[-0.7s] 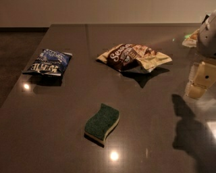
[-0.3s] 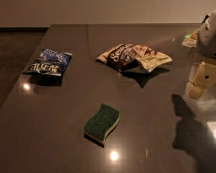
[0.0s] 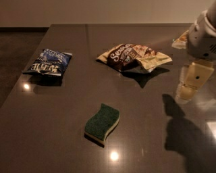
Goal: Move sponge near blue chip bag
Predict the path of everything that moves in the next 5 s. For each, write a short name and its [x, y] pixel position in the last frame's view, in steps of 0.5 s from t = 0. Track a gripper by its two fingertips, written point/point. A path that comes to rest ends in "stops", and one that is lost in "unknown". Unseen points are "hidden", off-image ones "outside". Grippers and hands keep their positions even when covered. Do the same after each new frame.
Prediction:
green and yellow sponge: [102, 123] [102, 123] [102, 123] [102, 123] [102, 123] [102, 123] [101, 124] [100, 120] [96, 103] [88, 88] [79, 83]
robot gripper: [180, 101]/[173, 46] [159, 108]/[151, 51] [145, 119]/[134, 63] [134, 133]/[121, 77] [124, 146]/[107, 91] [116, 150]/[102, 99] [109, 141]/[100, 108] [106, 130]/[100, 110] [99, 112]/[95, 94] [89, 96]/[88, 79] [79, 92]/[80, 75]

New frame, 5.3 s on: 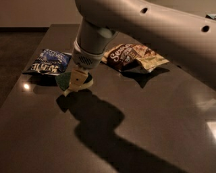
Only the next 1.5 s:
green and yellow sponge: [74, 82] [68, 84] [64, 84] [66, 87]
robot gripper: [73, 90]/[75, 74] [68, 92]/[69, 76] [64, 92]/[66, 76] [62, 99]/[66, 71]

